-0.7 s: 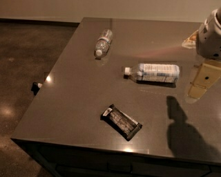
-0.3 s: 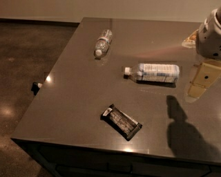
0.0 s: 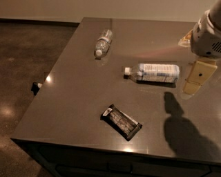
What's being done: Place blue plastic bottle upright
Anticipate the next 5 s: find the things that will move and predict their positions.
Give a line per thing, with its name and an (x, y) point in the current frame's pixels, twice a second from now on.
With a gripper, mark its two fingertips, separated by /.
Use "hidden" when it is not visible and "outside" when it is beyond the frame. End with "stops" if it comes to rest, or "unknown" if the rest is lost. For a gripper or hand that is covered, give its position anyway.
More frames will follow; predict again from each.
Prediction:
plastic bottle with blue and white label: (154, 73) (154, 73) (154, 73) (154, 73) (154, 73) (154, 73) (155, 73) (152, 64) (150, 55) (148, 47) (148, 44)
robot gripper: (185, 97)/(180, 44) (168, 92)/(164, 45) (155, 89)/(152, 48) (146, 88)/(143, 50) (143, 88)/(141, 52) (143, 84)/(142, 57) (143, 78)/(143, 62) (141, 68)/(141, 53) (138, 57)/(138, 43) (136, 47)/(137, 35) (136, 43)/(138, 31)

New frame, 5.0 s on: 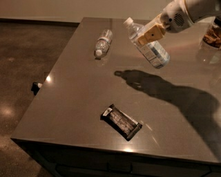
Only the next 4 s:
plastic bottle with blue and white label: (148, 44) (146, 40) (145, 39) (145, 40) (145, 42) (145, 44) (145, 46) stops
robot gripper: (136, 43)/(138, 31) (136, 38)/(138, 29) (136, 37)/(140, 28) (138, 38)/(142, 28) (139, 39)/(143, 30) (140, 41)/(144, 32) (141, 43)/(145, 35) (141, 45)/(146, 35) (138, 47)/(146, 35)

